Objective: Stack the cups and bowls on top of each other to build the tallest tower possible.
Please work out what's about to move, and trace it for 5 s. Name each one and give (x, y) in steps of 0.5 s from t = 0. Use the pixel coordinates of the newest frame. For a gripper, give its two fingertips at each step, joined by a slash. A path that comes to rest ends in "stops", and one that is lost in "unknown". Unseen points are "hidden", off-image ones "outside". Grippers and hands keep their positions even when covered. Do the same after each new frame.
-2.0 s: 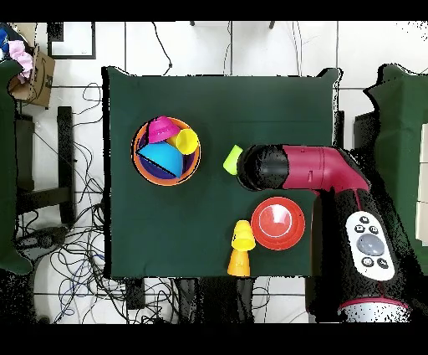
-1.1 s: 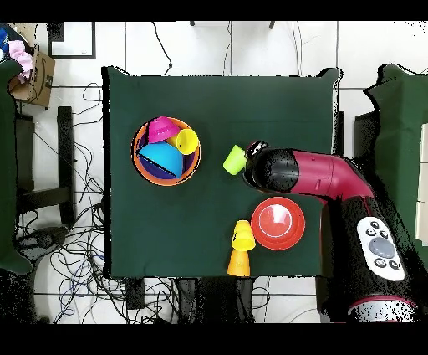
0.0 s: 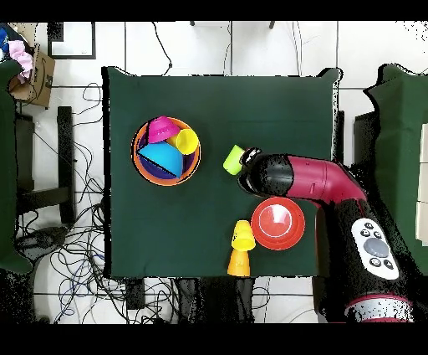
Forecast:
gripper: (254, 157)/(265, 166) (244, 173)/(255, 181) (237, 185)/(248, 192) (239, 190)/(249, 198) (248, 189)/(258, 197) (256, 189)/(267, 197) (255, 194)/(265, 202) (253, 203)/(263, 211) (251, 210)/(260, 217) (251, 213)/(261, 220) (254, 209)/(263, 216)

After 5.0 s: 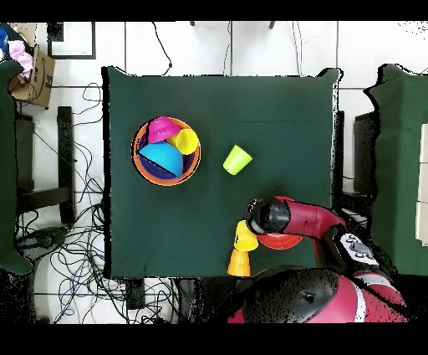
red bowl: (280, 223) (284, 222) (288, 221) (291, 218) (297, 202) (293, 188) (279, 175) (246, 161) (209, 153) (188, 144) (180, 129)
yellow cup: (246, 236) (251, 238) (259, 241) (261, 242) (261, 242) (261, 242) (261, 242) (261, 242) hidden hidden hidden
gripper: (255, 209)/(264, 216) (263, 207)/(267, 210) (269, 204)/(272, 207) (271, 202)/(274, 205) (283, 186)/(283, 186) (279, 169)/(279, 169) (258, 155)/(258, 155) (219, 142)/(219, 142) (187, 136)/(187, 136) (172, 125)/(172, 125) (161, 110)/(161, 110)

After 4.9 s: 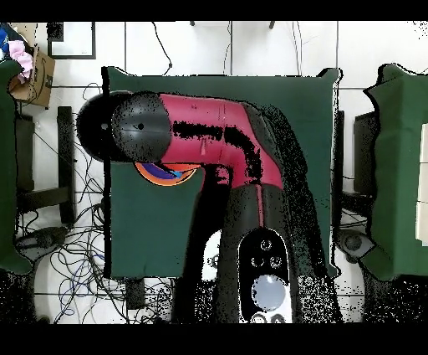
red bowl: (179, 131) (185, 119) (203, 104) (203, 95) (179, 100) (155, 118) (170, 126) (198, 123) (191, 122) (175, 117) (155, 111)
gripper: (162, 112)/(162, 112) (160, 104)/(160, 104) (175, 85)/(175, 85) (196, 72)/(196, 72) (155, 85)/(155, 85) (121, 109)/(121, 109) (134, 119)/(134, 119) (177, 111)/(177, 111) (171, 112)/(171, 112) (154, 108)/(154, 108) (137, 103)/(137, 103)

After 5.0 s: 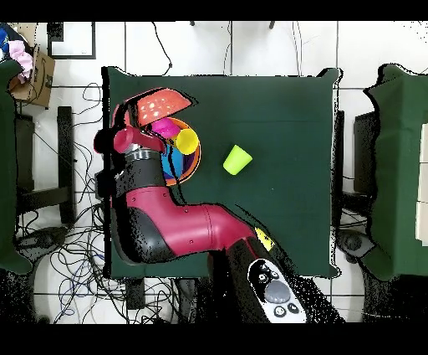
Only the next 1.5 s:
red bowl: (155, 111) (134, 113) (118, 118) (108, 121)
gripper: (137, 103)/(137, 103) (116, 109)/(116, 109) (93, 122)/(93, 122) (84, 114)/(84, 114)

